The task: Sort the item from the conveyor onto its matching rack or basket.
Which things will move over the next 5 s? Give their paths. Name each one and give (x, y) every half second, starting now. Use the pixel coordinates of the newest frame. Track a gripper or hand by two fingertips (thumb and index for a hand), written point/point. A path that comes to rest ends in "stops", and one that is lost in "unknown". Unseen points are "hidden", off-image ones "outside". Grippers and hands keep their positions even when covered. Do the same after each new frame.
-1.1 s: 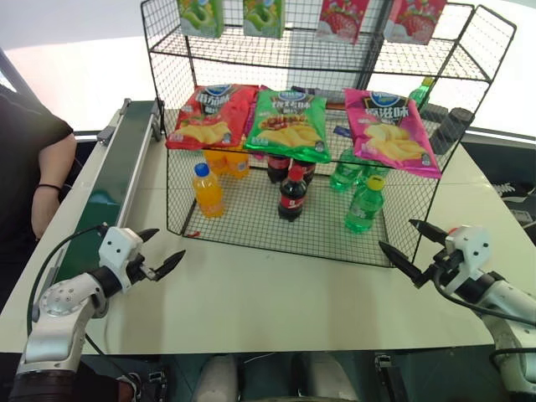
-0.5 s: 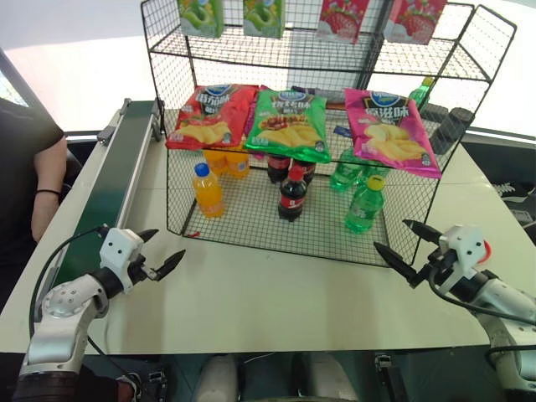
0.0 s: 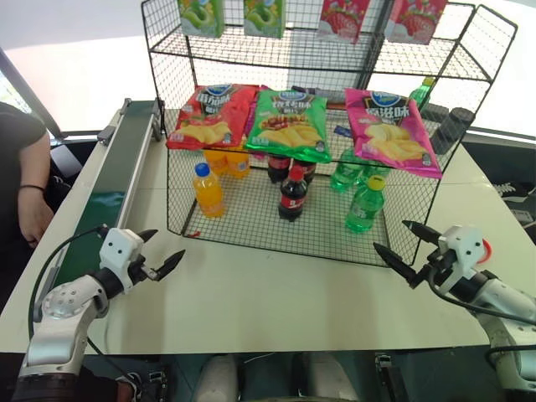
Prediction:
green soda bottle with yellow cap: (365, 206) (365, 206) (365, 206) (343, 205) (236, 184) (120, 84) (121, 81) (120, 99) (109, 118) (100, 138) (85, 168)
left gripper: (158, 229)/(186, 249) (157, 231)/(185, 250) (162, 218)/(189, 238) (165, 219)/(193, 240) (165, 218)/(193, 238) (158, 215)/(188, 233) (103, 213)/(140, 218) (71, 216)/(112, 213) (62, 221)/(104, 214) (52, 222)/(96, 213) (54, 216)/(99, 209)
right gripper: (373, 243)/(401, 221) (369, 244)/(399, 223) (365, 240)/(395, 218) (363, 240)/(392, 218) (356, 239)/(385, 217) (338, 238)/(366, 215) (311, 236)/(336, 210) (292, 241)/(316, 213) (282, 250)/(305, 220) (265, 271)/(283, 235) (263, 275)/(281, 240)
human hand: (24, 235)/(34, 247) (90, 189)/(122, 203) (334, 215)/(366, 206) (340, 195)/(354, 187) (214, 171)/(230, 155) (98, 67)/(113, 57) (102, 63)/(117, 56) outside outside outside outside

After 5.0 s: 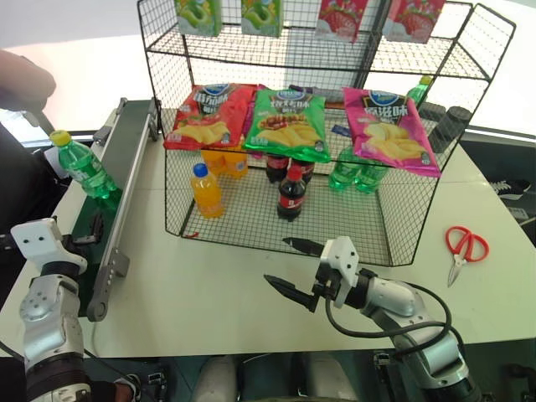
green soda bottle with yellow cap: (85, 168) (68, 200) (58, 205) (121, 210) (228, 228) (268, 238) (299, 229) (340, 214) (370, 205) stops
left gripper: (54, 216)/(99, 209) (51, 217)/(96, 209) (51, 208)/(93, 200) (117, 210)/(152, 213) (228, 223)/(253, 244) (269, 234)/(289, 261) (269, 232)/(285, 263) (259, 227)/(274, 262) (262, 224)/(279, 261) (261, 219)/(278, 256) (229, 218)/(248, 250)
right gripper: (263, 275)/(281, 240) (262, 276)/(280, 239) (262, 277)/(279, 240) (260, 272)/(278, 235) (259, 262)/(276, 225) (259, 257)/(278, 223) (284, 240)/(309, 216) (323, 215)/(356, 205) (354, 199)/(388, 199) (351, 202)/(390, 202) (349, 225)/(383, 213)

